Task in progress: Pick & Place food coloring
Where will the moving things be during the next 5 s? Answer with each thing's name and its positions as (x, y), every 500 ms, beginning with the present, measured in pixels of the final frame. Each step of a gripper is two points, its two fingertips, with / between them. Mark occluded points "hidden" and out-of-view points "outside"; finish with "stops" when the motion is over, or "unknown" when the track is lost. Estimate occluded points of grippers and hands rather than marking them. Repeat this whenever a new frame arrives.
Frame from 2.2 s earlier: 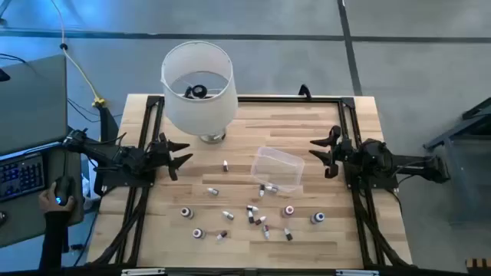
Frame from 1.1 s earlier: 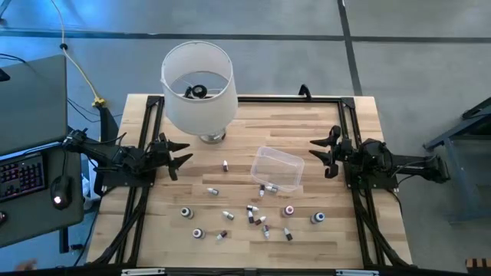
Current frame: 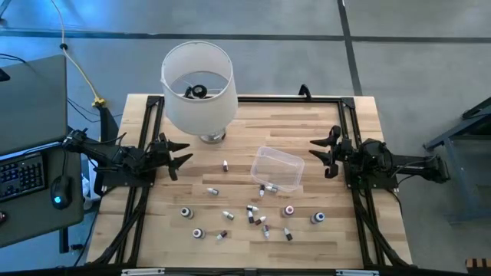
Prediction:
large blue-capped food coloring bottle: (317, 219) (317, 219) (317, 219) (317, 219) (317, 219) (317, 219) (316, 219) (316, 219) (315, 219) (312, 214) (304, 194)
robot's left gripper: (190, 146)/(192, 154) (190, 146)/(193, 154) (190, 146)/(193, 155) (192, 151)/(193, 159) (190, 147)/(191, 155) (187, 139)/(189, 147) (186, 137)/(188, 144) stops
robot's right gripper: (309, 150)/(310, 142) (309, 150)/(310, 142) (310, 149)/(310, 141) (312, 148)/(313, 140) (318, 194)/(311, 187) (323, 215)/(315, 209) (324, 222)/(316, 217) (320, 221)/(313, 215) (319, 221)/(317, 219) (313, 213)/(311, 212) (282, 165)/(282, 163)

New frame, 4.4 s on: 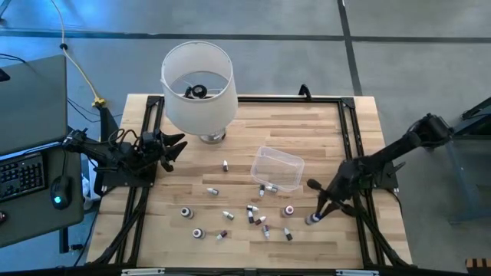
large blue-capped food coloring bottle: (313, 219) (306, 198) (298, 177) (292, 161) (292, 163) hidden hidden (292, 161) (292, 161) hidden (292, 161)
large red-capped food coloring bottle: (288, 212) (281, 208) (273, 204) (268, 202) (268, 202) (268, 202) (268, 202) (268, 202) (270, 201) (270, 198) hidden
robot's left gripper: (185, 135)/(187, 142) (185, 135)/(187, 142) (185, 135)/(187, 142) (185, 135)/(187, 142) (185, 135)/(187, 142) (183, 134)/(185, 140) (185, 139)/(185, 146) (187, 144)/(187, 152) stops
robot's right gripper: (317, 218)/(315, 217) (283, 171)/(283, 168) (287, 163)/(287, 160) (289, 159)/(289, 154) (282, 161)/(281, 154) (272, 196)/(270, 189) (254, 200)/(253, 193) (254, 201)/(254, 195) (256, 200)/(256, 199) (254, 200)/(254, 199) (272, 171)/(272, 169)

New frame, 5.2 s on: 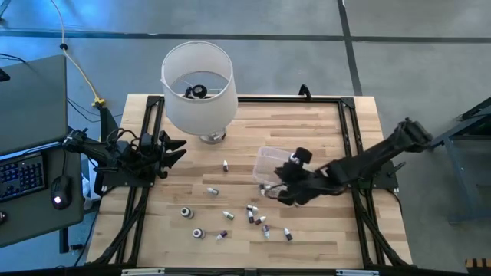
large red-capped food coloring bottle: hidden (291, 167) (294, 165) (291, 166) (286, 167) (282, 167) stops
robot's right gripper: (275, 170)/(276, 168) (285, 164)/(286, 163) (289, 163)/(290, 161) (286, 164)/(287, 162) (284, 165)/(286, 162) (275, 171)/(276, 169) (270, 165)/(272, 159) (274, 167)/(276, 161) (274, 168)/(275, 163) (272, 167)/(273, 163) (270, 157)/(270, 156)

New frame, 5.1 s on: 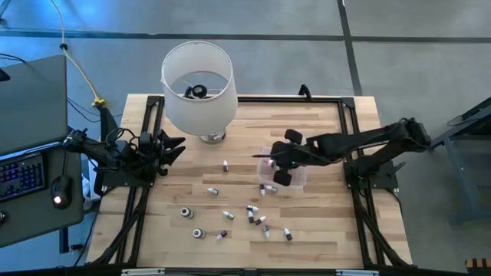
large red-capped food coloring bottle: (278, 166) hidden hidden hidden (273, 166) (275, 172) (276, 178) stops
robot's left gripper: (185, 140)/(185, 148) (185, 139)/(185, 147) (185, 139)/(185, 147) (185, 139)/(185, 147) (184, 147)/(182, 157) (214, 150)/(216, 161) (254, 166)/(256, 178) (270, 173)/(270, 185) (274, 176)/(274, 188) (279, 170)/(279, 180) (279, 174)/(279, 176)
robot's right gripper: (271, 159)/(272, 158) (277, 170)/(279, 163) (276, 173)/(278, 166) (274, 168)/(275, 163) (270, 175)/(269, 169) (274, 178)/(273, 171) (276, 185)/(274, 178) (277, 189)/(275, 182) (276, 187)/(275, 181) stops

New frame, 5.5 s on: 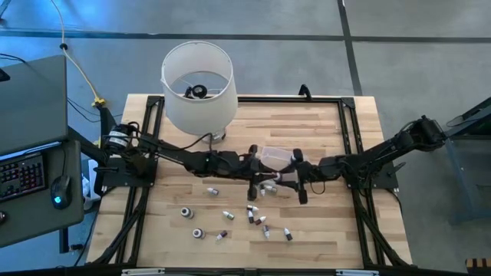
large blue-capped food coloring bottle: (293, 162) (293, 162) (293, 162) (293, 162) (293, 162) (293, 162) (293, 162) (293, 162) (292, 162) (292, 162) (279, 166)
large red-capped food coloring bottle: (277, 176) (267, 168) (264, 169) stops
robot's left gripper: (277, 172)/(277, 174) (269, 161)/(270, 162) (267, 165)/(268, 167) (268, 169)/(269, 172) (267, 167)/(268, 172) (269, 164)/(270, 169) (232, 158)/(232, 164) (207, 164)/(208, 170) stops
robot's right gripper: (275, 183)/(275, 174) (277, 172)/(280, 160) (278, 171)/(281, 159) (278, 172)/(281, 159) (278, 172)/(281, 159) (278, 171)/(281, 159) (283, 170)/(286, 158) (292, 158)/(298, 148) (290, 156)/(293, 151) (288, 155)/(289, 154) (278, 158)/(279, 157)

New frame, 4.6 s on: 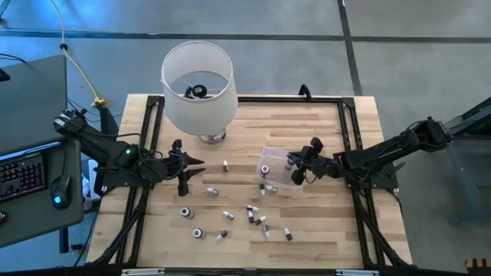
large blue-capped food coloring bottle: (290, 163) (276, 167) (267, 163) stops
robot's right gripper: (287, 155)/(288, 154) (275, 161)/(275, 159) (261, 159)/(262, 158) (258, 161)/(259, 159) (257, 163)/(259, 158) (257, 162)/(259, 153) (243, 200)/(241, 190) (210, 229)/(207, 219) (194, 241)/(191, 232) (195, 234)/(194, 228) (194, 233)/(193, 227)

